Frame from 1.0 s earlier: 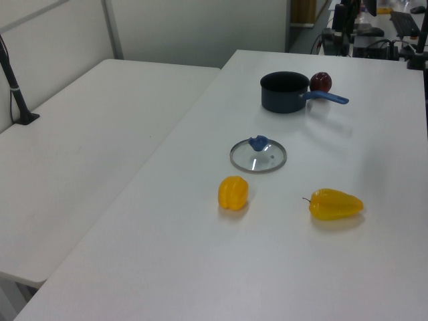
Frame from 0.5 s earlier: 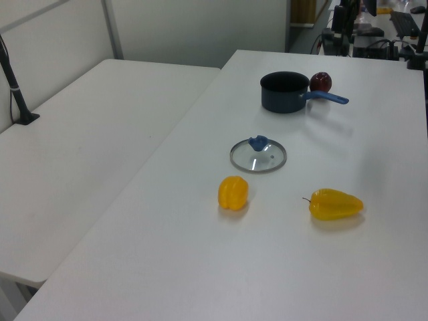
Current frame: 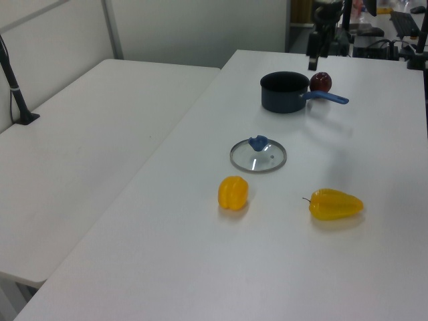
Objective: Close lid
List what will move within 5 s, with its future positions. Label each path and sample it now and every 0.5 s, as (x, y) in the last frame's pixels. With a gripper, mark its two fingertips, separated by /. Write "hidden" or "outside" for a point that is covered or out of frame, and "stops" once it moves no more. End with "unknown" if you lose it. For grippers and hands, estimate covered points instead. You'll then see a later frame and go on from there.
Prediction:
glass lid with blue knob: (258, 154) (258, 154) (258, 154) (258, 155) (257, 151) (263, 129) (278, 93) (288, 74) (289, 71) (286, 76) (285, 79)
gripper: (322, 58)/(312, 70) (290, 97)/(276, 108) (268, 131)/(252, 142) (265, 139)/(248, 150) (262, 140)/(250, 149) (267, 113)/(254, 121) (283, 78)/(270, 85) (297, 58)/(284, 65) (298, 58)/(285, 64) (295, 64)/(282, 69) (293, 67)/(280, 72)

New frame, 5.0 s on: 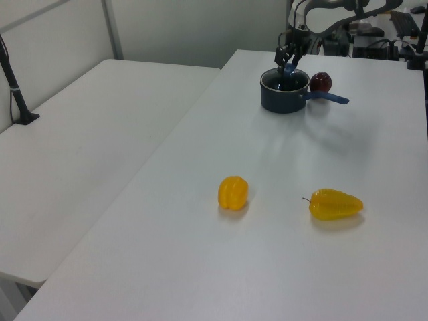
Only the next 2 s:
gripper: (293, 67)/(280, 72) (293, 66)/(278, 72) (293, 58)/(274, 66) (298, 51)/(281, 62) (302, 51)/(287, 64)

